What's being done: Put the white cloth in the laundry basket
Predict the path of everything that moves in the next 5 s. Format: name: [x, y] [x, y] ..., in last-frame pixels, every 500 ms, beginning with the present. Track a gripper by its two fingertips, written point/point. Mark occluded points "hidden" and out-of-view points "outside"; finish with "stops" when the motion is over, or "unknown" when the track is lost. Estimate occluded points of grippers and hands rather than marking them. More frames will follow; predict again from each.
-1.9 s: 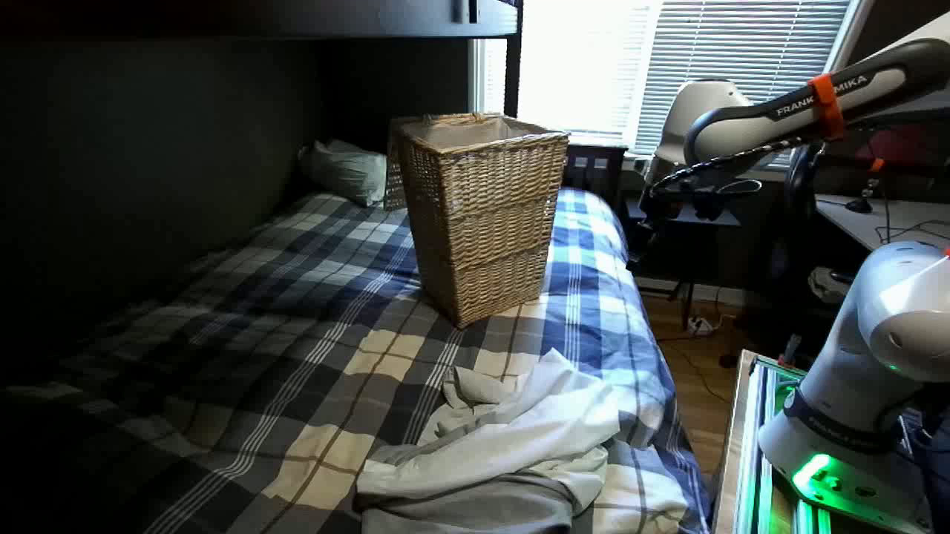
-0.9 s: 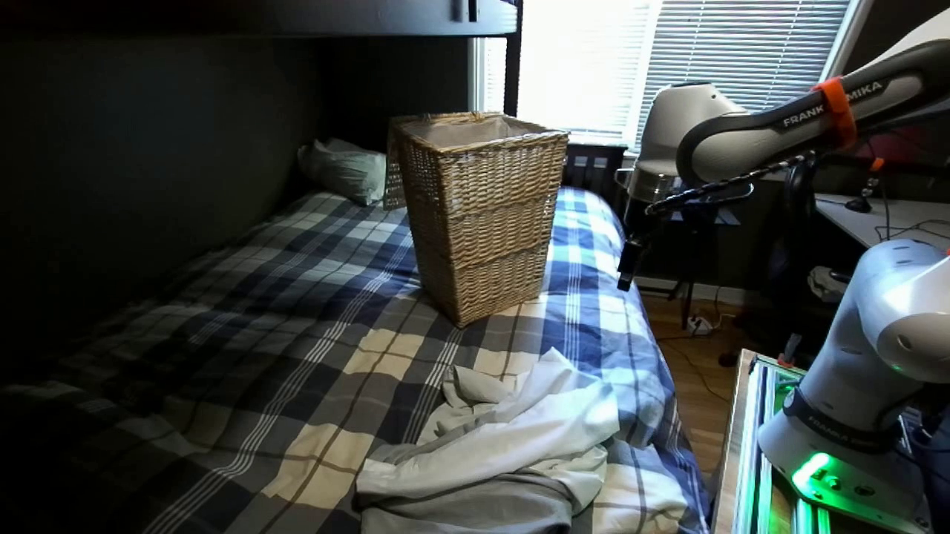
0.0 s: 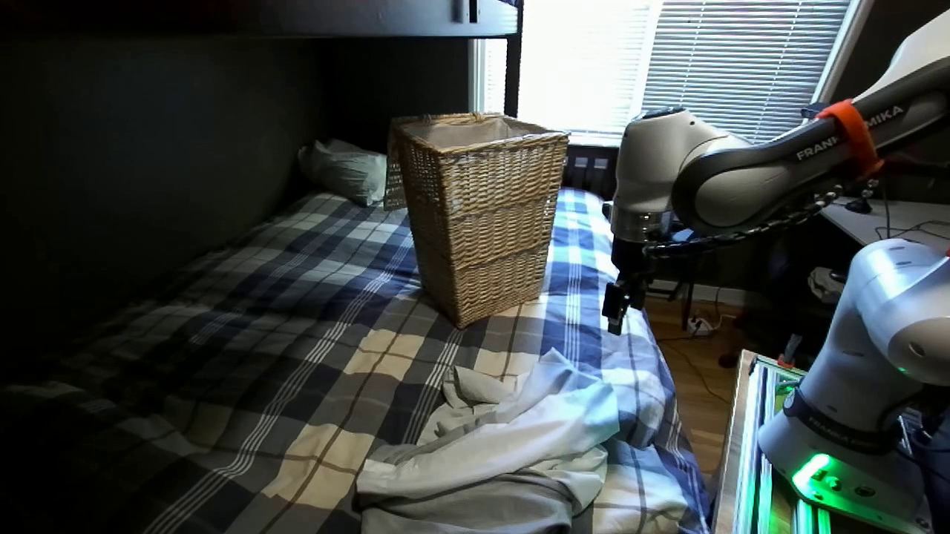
gripper: [634, 309]/[615, 332] [624, 333]/[605, 357] [605, 377]/[586, 404] [591, 404]/[575, 435] [569, 396]/[559, 430] [564, 421]/[561, 436] [567, 439]/[567, 440] [564, 394]/[562, 398] [564, 377]/[561, 403] [557, 371]/[556, 405] [524, 389]/[532, 425]

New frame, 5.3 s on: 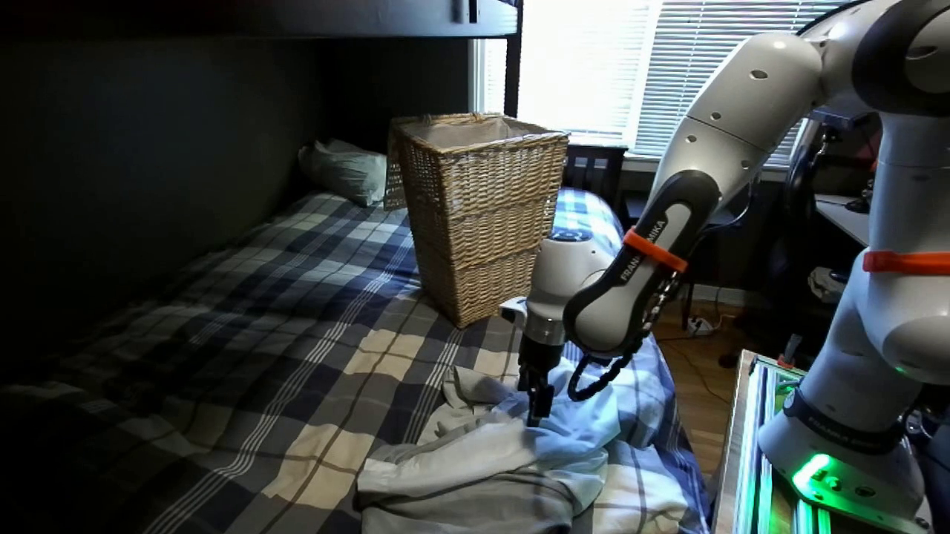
white cloth: [514, 430] [514, 430] [514, 430] [514, 430] [510, 427] [498, 404] [503, 360] [512, 338] [515, 323] [515, 284] [501, 232]
grey cloth: [478, 478] [478, 478] [478, 478] [478, 478] [478, 478] [475, 477] [469, 474] [468, 470] [468, 467] [471, 460] [476, 457]
gripper: [522, 392]/[532, 425] [533, 395]/[547, 423] [545, 410]/[559, 431] [558, 423]/[561, 429] [553, 408]/[553, 408] [530, 335]/[530, 335] [550, 235]/[550, 235] [557, 217]/[557, 217] [562, 190]/[562, 190] [562, 118]/[562, 118] [536, 70]/[536, 70]

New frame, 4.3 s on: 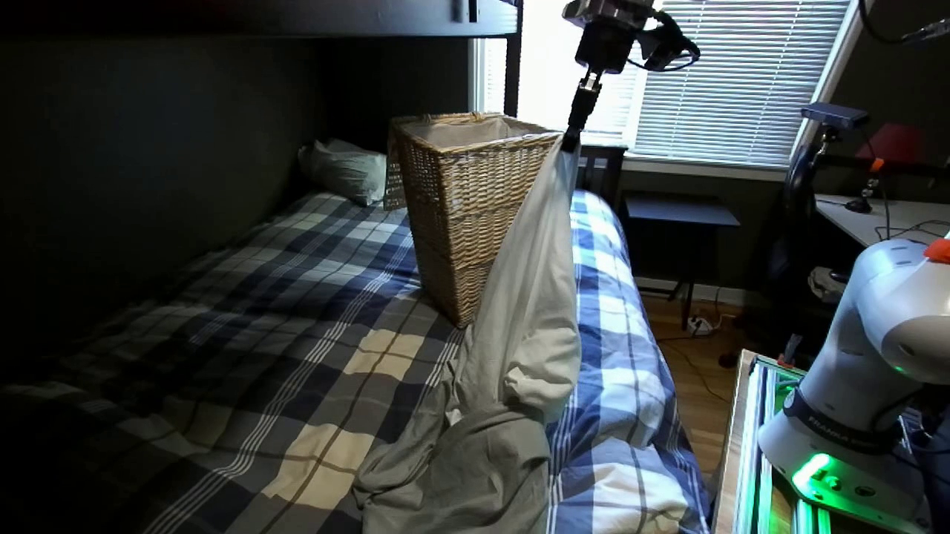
white cloth: [520, 301] [506, 249] [492, 197] [494, 175] [524, 172] [523, 171] [523, 157] [521, 159] [523, 180] [530, 194] [530, 194]
gripper: [566, 140]/[566, 140] [545, 83]/[545, 83] [515, 41]/[514, 41] [514, 24]/[514, 24] [515, 37]/[515, 37] [515, 36]/[514, 36] [503, 9]/[503, 9] [501, 35]/[500, 35] [506, 72]/[497, 74] [525, 79]/[499, 90] [569, 78]/[541, 93]

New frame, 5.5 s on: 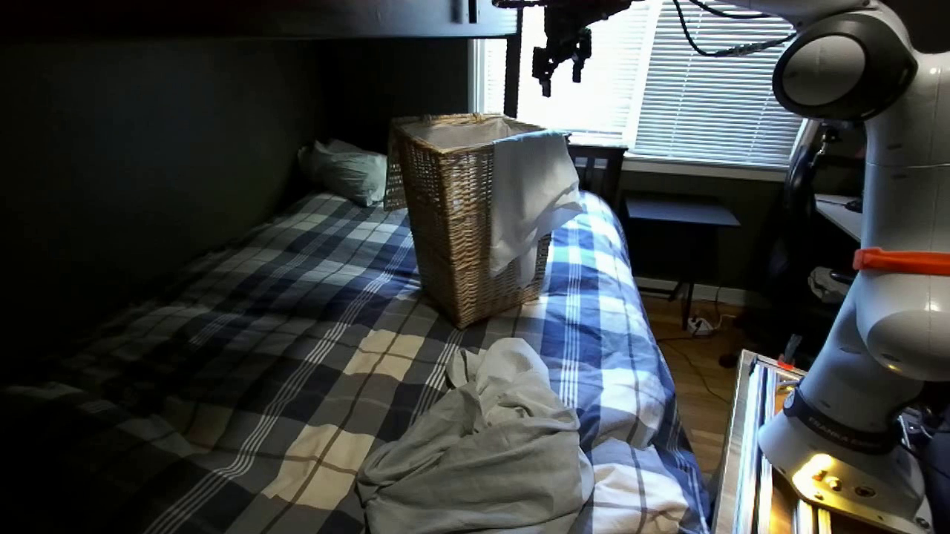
gripper: [576, 82]/[549, 96] [578, 90]/[551, 103] [570, 100]/[546, 111] [567, 165]/[544, 178] [569, 189]/[547, 203] [566, 191]/[543, 206] [552, 212]/[525, 225] [540, 225]/[511, 237] [534, 233]/[503, 245] [525, 239]/[494, 251] [521, 246]/[489, 257]

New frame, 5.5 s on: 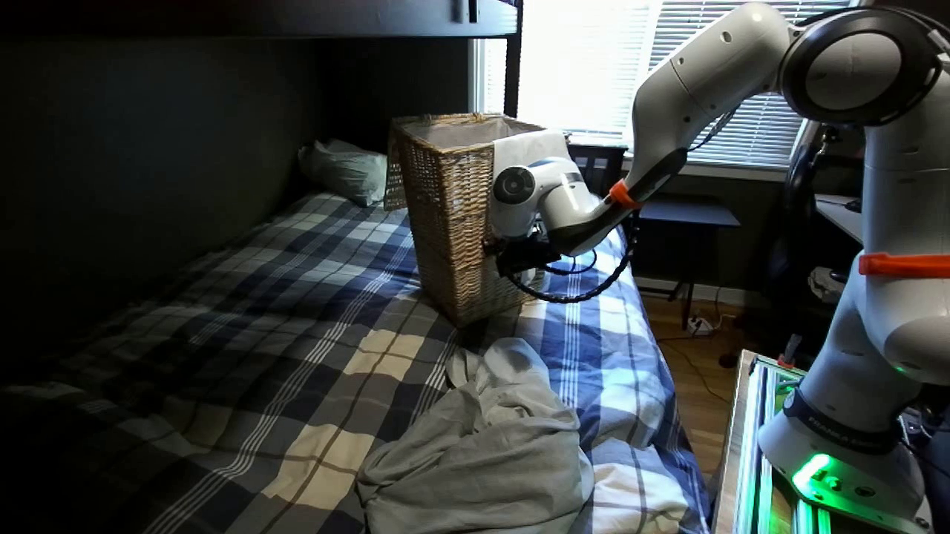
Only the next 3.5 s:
white cloth: [530, 194] [531, 193] [528, 183] [526, 166] [529, 128] [517, 116] [500, 121] hidden
gripper: [523, 245]/[495, 254] [523, 243]/[513, 246] [525, 230]/[524, 230] [528, 164]/[527, 164] [527, 95]/[526, 95] [508, 77]/[507, 77] [492, 88]/[490, 89] [505, 93]/[485, 102]

